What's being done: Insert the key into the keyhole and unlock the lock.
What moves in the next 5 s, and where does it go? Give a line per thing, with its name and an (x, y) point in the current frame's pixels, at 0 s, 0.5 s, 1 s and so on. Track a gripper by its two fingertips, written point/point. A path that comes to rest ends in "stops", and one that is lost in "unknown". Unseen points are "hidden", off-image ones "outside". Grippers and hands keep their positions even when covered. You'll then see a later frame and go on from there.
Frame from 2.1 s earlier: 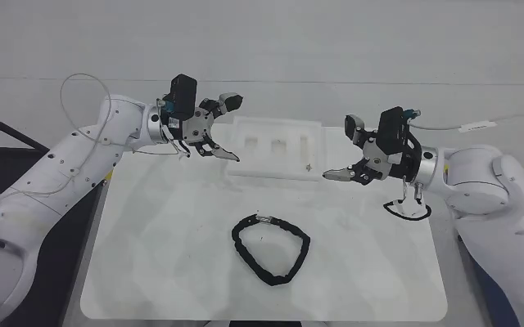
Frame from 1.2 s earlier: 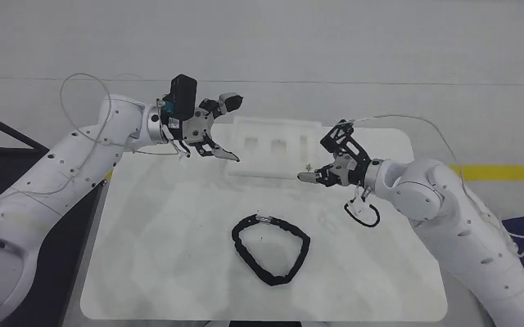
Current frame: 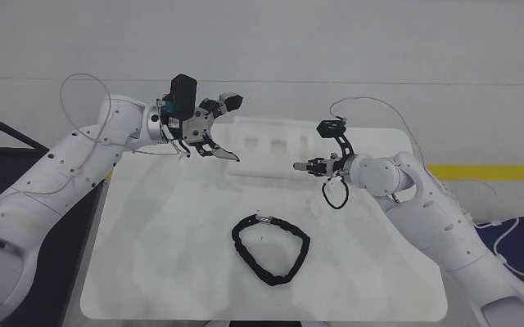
small metal key: hidden hidden hidden hidden (309, 168) (308, 166) (306, 164) (304, 158) (322, 164) (332, 176) (333, 179)
robot's left gripper: (241, 96)/(238, 160) (241, 96)/(238, 160) (241, 96)/(238, 160) (241, 96)/(238, 160) (241, 96)/(238, 160) (241, 96)/(238, 160) (241, 96)/(238, 160) (241, 96)/(238, 160) (241, 96)/(238, 160) (241, 96)/(238, 160) (247, 105)/(242, 169)
robot's right gripper: (292, 167)/(327, 162) (292, 167)/(327, 162) (275, 162)/(313, 160) (285, 166)/(307, 163) (294, 169)/(310, 166) (301, 170)/(307, 168) (306, 164)/(307, 164) (301, 157)/(302, 156) (323, 163)/(323, 163) (336, 178)/(336, 178) (336, 178)/(336, 178)

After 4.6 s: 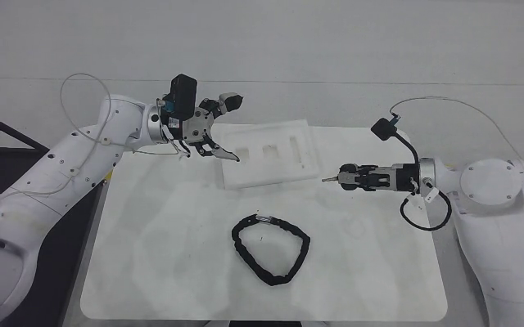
robot's left gripper: (241, 96)/(238, 160) (252, 118)/(245, 181) (258, 172)/(247, 229) (253, 188)/(248, 240) (255, 190)/(251, 242) (255, 185)/(258, 235) (260, 195)/(259, 245) (262, 199)/(263, 239) (263, 204)/(264, 233) (263, 207)/(263, 230) (265, 216)/(265, 217)

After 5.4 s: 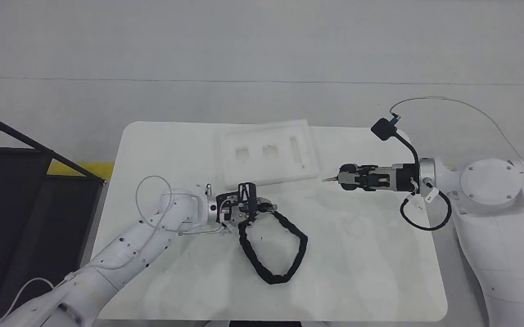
small metal key: (333, 179) (333, 179) (335, 180) (343, 176) (355, 168) (359, 165) (360, 163) (364, 165) (367, 168) (370, 171) (372, 170)
black chain lock: (273, 244) (280, 240) (293, 219) (299, 205) (306, 197) (315, 193) (319, 191) (326, 187) (332, 185) (338, 186) (342, 188)
robot's left gripper: (271, 206)/(271, 208) (287, 205)/(287, 207) (302, 195)/(302, 197) (308, 187)/(308, 189) (320, 180)/(320, 182) (327, 174)/(327, 176) (328, 173)/(328, 176) (336, 170)/(336, 172) (339, 165)/(340, 167) (349, 169)/(350, 171) (356, 172)/(357, 175)
robot's right gripper: (336, 178)/(336, 178) (336, 178)/(336, 178) (336, 178)/(336, 178) (352, 175)/(352, 175) (357, 165)/(357, 165) (363, 163)/(363, 163) (363, 163)/(363, 163) (359, 162)/(360, 162) (374, 168)/(374, 168) stops

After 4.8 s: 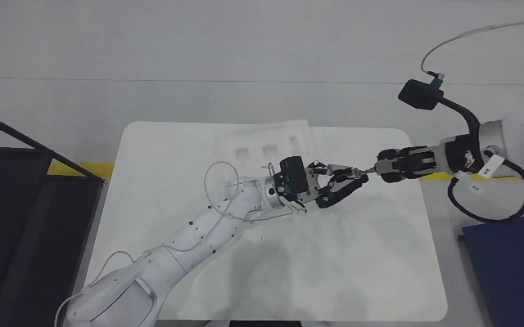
small metal key: (372, 170) (373, 171) (373, 171) (374, 172) (371, 172) (367, 170) (362, 165) (359, 156) (361, 154) (364, 154) (365, 154)
robot's right gripper: (373, 169)/(374, 169) (373, 170)/(374, 170) (374, 170)/(375, 170) (374, 171)/(375, 171) (371, 173)/(371, 173) (367, 174)/(369, 173) (358, 162)/(397, 149) (369, 180)/(386, 136) (376, 181)/(391, 135) (368, 195)/(379, 124) (367, 218)/(367, 140)

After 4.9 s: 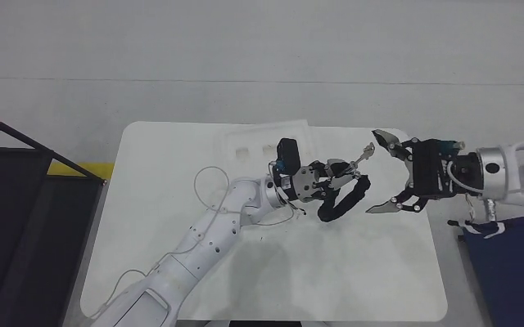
small metal key: (366, 154) (360, 154) (369, 158) (367, 159) (366, 161) (362, 166) (358, 169) (356, 173) (355, 177) (356, 173) (357, 168)
black chain lock: (343, 192) (346, 191) (343, 194) (342, 194) (341, 194) (333, 198) (330, 202) (329, 202) (327, 201) (326, 200) (326, 197)
robot's left gripper: (352, 168)/(353, 170) (354, 168)/(354, 170) (355, 171)/(356, 173) (356, 171)/(357, 173) (355, 171)/(356, 173) (349, 175)/(349, 177) (346, 179)/(346, 181) (343, 178)/(343, 180) (344, 179)/(344, 181) (344, 182)/(345, 184) (336, 173)/(336, 174)
robot's right gripper: (368, 218)/(368, 139) (364, 229)/(358, 151) (369, 216)/(365, 140) (365, 220)/(358, 146) (367, 217)/(360, 143) (367, 208)/(363, 134) (355, 182)/(353, 155) (353, 173)/(353, 172) (351, 180)/(351, 179) (354, 176)/(355, 175) (354, 200)/(371, 153)

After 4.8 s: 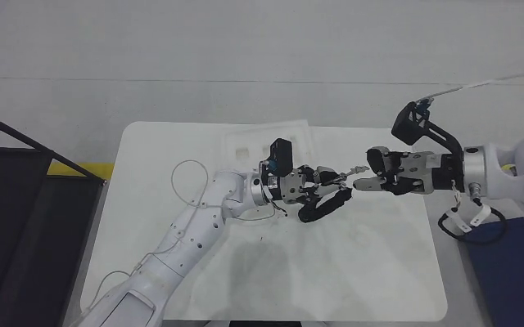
small metal key: (357, 171) (356, 163) (355, 155) (339, 175) (323, 194) (314, 199) (310, 195) (306, 191) stops
black chain lock: (325, 199) (327, 195) (328, 191) (325, 204) (321, 216) (318, 221) (317, 222) stops
robot's left gripper: (340, 178)/(340, 180) (338, 169)/(338, 171) (340, 167)/(340, 169) (335, 163)/(336, 165) (309, 188)/(309, 190) (294, 214)/(295, 215) (291, 186)/(296, 229) (289, 135)/(299, 191) (277, 96)/(283, 158) (272, 87)/(273, 154) (272, 87)/(273, 154)
robot's right gripper: (353, 189)/(366, 161) (344, 207)/(367, 158) (344, 192)/(351, 181) (360, 189)/(360, 189) (364, 221)/(364, 220) (363, 232)/(363, 231) (352, 234)/(362, 213) (348, 197)/(375, 156) (360, 163)/(388, 115) (362, 152)/(390, 104) (362, 152)/(390, 104)

